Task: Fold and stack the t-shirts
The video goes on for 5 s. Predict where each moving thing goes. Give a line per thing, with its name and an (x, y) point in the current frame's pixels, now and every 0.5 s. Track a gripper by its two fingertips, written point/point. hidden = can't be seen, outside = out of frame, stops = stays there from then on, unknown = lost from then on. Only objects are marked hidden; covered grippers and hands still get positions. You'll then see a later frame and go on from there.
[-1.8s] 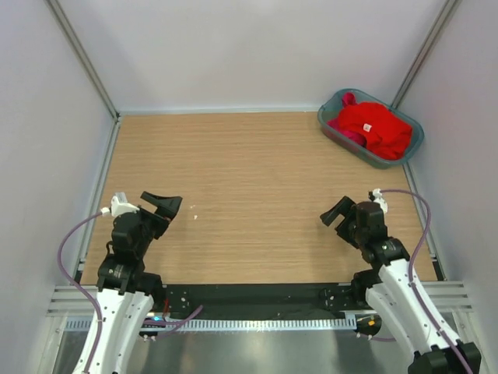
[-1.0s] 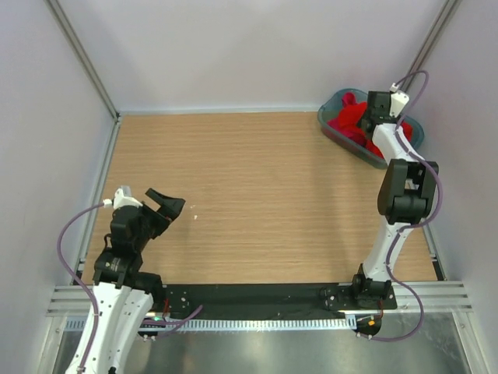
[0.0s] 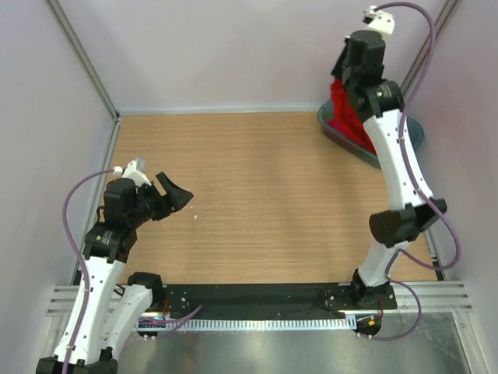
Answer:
red t-shirt: (360, 119) (265, 198) (265, 206) (265, 209) (265, 208) (251, 189) (224, 164) (254, 182) (283, 200) (291, 205) (291, 205)
robot's left gripper: (174, 202)/(191, 193) (174, 205)/(190, 196) (219, 237)/(238, 234) (214, 227)/(231, 221) (205, 225)/(222, 217) (192, 201)/(209, 194) (138, 197)/(157, 188) (139, 195)/(160, 186) (172, 200)/(192, 192) (174, 202)/(196, 195) (174, 202)/(195, 196)
robot's right gripper: (344, 60)/(344, 60) (312, 180)/(333, 183) (299, 228)/(319, 231) (270, 236)/(286, 238) (264, 242)/(264, 242) (258, 164)/(258, 164) (167, 96)/(167, 96) (317, 160)/(317, 160) (323, 180)/(336, 182) (273, 185)/(281, 185) (280, 186)/(286, 185)

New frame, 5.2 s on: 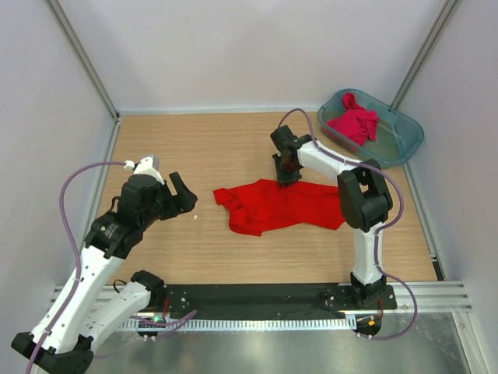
robot's left gripper: (174, 202)/(195, 196) (173, 202)/(195, 196) (190, 203)/(212, 197) (206, 189)/(223, 178) (208, 189)/(221, 181) (202, 192)/(217, 191) (213, 189)/(224, 192) (220, 191)/(221, 191) (221, 189)/(221, 189) (224, 192)/(224, 192) (222, 195)/(222, 195)
robot's right gripper: (281, 186)/(285, 186) (278, 189)/(280, 188) (294, 177)/(294, 177) (310, 192)/(317, 191) (289, 189)/(304, 188) (288, 192)/(301, 191) (287, 194)/(296, 194) (287, 196)/(297, 197) (282, 188)/(293, 190) (277, 182)/(288, 183) (282, 185)/(284, 185)

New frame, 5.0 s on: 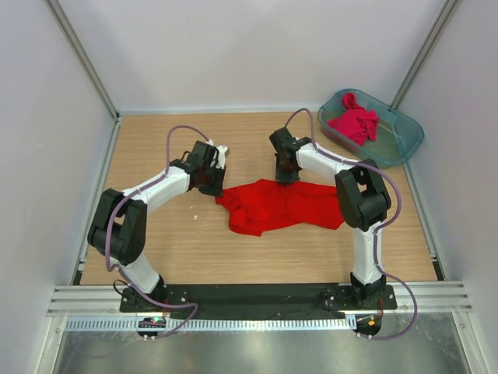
red t-shirt: (291, 205) (291, 205) (291, 205) (288, 203) (263, 172) (250, 141) (250, 133) (261, 140) (273, 165) (261, 212) (250, 213)
robot's left gripper: (222, 195)/(222, 195) (221, 197)/(221, 197) (220, 197)/(220, 197) (212, 190)/(212, 190) (169, 145)/(169, 145) (111, 102)/(111, 102) (77, 86)/(77, 86) (84, 89)/(84, 89) (7, 125)/(7, 125) (80, 106)/(80, 106) (152, 146)/(152, 146)
robot's right gripper: (281, 185)/(284, 185) (285, 181)/(286, 181) (281, 184)/(282, 184) (297, 179)/(297, 179) (376, 130)/(376, 130) (402, 75)/(402, 75) (439, 30)/(439, 30) (443, 33)/(443, 33) outside (461, 40)/(461, 40) (325, 96)/(325, 96)

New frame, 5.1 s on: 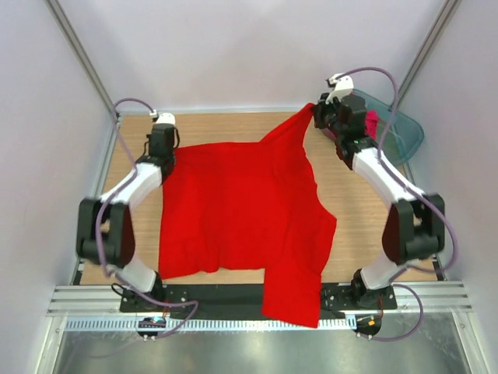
red t-shirt: (249, 213) (247, 198) (247, 199) (248, 207) (248, 215) stops
robot's left gripper: (157, 151)/(157, 151) (157, 132)/(157, 132) (159, 142)/(159, 142) (156, 151)/(156, 151) (155, 170)/(155, 170) (147, 188)/(166, 188) (148, 175)/(159, 170) (159, 178)/(168, 173) (159, 175)/(167, 170) (158, 173)/(168, 167) (162, 175)/(167, 172)
robot's right gripper: (315, 107)/(315, 107) (304, 88)/(304, 88) (303, 105)/(303, 105) (319, 125)/(319, 125) (317, 160)/(317, 160) (314, 191)/(319, 192) (310, 172)/(320, 174) (302, 150)/(311, 154) (307, 155)/(307, 155) (316, 164)/(316, 164) (314, 162)/(314, 162)

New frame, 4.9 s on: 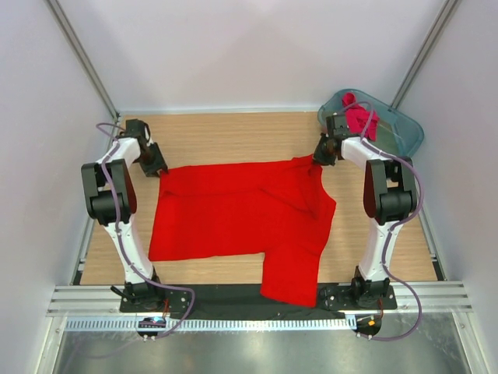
robot's left gripper: (161, 176)/(167, 172) (160, 165)/(160, 165) (155, 163)/(161, 159) (156, 176)/(164, 172) (151, 173)/(160, 166) (163, 191)/(169, 184) (161, 184)/(169, 176) (163, 178)/(166, 174) (169, 173)/(169, 173) (155, 185)/(165, 181) (168, 178)/(174, 174)
robot's right gripper: (314, 163)/(314, 163) (319, 161)/(319, 161) (319, 161)/(319, 161) (317, 159)/(318, 159) (317, 155)/(330, 160) (294, 191)/(307, 193) (293, 197)/(306, 198) (293, 198)/(306, 199) (293, 199)/(306, 199) (293, 199)/(306, 199) (305, 190)/(318, 192)

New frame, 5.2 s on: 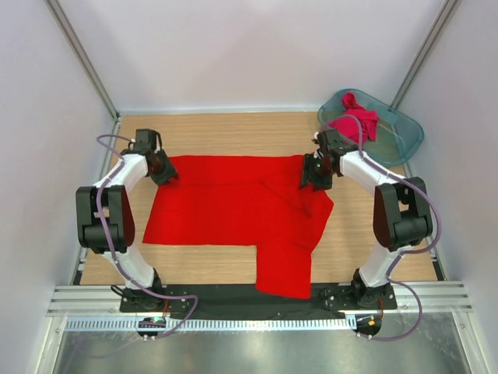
robot's left gripper: (171, 182)/(177, 178) (173, 185)/(179, 181) (172, 186)/(178, 182) (171, 187)/(177, 183) (169, 186)/(177, 182) (164, 185)/(173, 181) (160, 170)/(174, 163) (162, 167)/(169, 163) (166, 166)/(171, 163) (165, 163)/(170, 160) (165, 158)/(165, 158)
robot's right gripper: (299, 188)/(312, 190) (287, 187)/(298, 188) (291, 187)/(291, 187) (260, 213)/(264, 214) (292, 177)/(304, 180) (309, 161)/(321, 165) (311, 156)/(321, 159) (312, 157)/(315, 158) (312, 157)/(313, 158) (312, 158)/(312, 158) (315, 146)/(315, 146)

